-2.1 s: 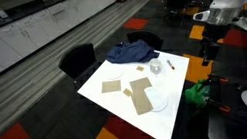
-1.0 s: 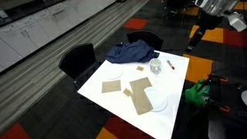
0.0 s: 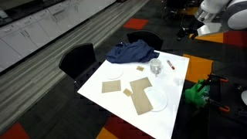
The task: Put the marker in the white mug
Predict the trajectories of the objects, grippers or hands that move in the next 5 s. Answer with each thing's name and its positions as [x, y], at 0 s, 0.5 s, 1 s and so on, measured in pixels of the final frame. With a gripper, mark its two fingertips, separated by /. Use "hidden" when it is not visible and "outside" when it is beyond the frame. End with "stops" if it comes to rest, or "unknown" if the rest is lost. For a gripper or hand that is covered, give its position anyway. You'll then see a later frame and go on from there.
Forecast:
marker with red cap: [171, 64] [171, 64] [171, 64] [171, 64] [171, 64] [171, 64] [171, 64] [172, 61] [174, 57] [168, 47] [161, 44]
gripper: [191, 38]/[179, 40] [190, 45]/[177, 47] [187, 51]/[175, 52] [182, 57]/[171, 58] [180, 59]/[170, 61] [177, 60]/[168, 61] [175, 61]/[167, 62] [176, 63]/[172, 63] [176, 57]/[174, 57] [168, 47]/[166, 48] [160, 43]/[159, 44]

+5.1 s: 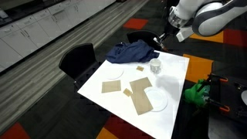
marker with red cap: [160, 44] [158, 43] [156, 40] [154, 34] [157, 33] [160, 33] [162, 37] [163, 46] [161, 51] [157, 54] [155, 60]
gripper: [160, 43]/[158, 44] [159, 45]/[158, 46] [156, 39]/[154, 41] [149, 29]/[147, 30] [152, 29]/[149, 30] [160, 33]/[157, 34] [164, 36]/[161, 37] [165, 46]/[163, 47] [162, 50]/[160, 51] [157, 52]/[155, 53] [158, 55]/[154, 56]

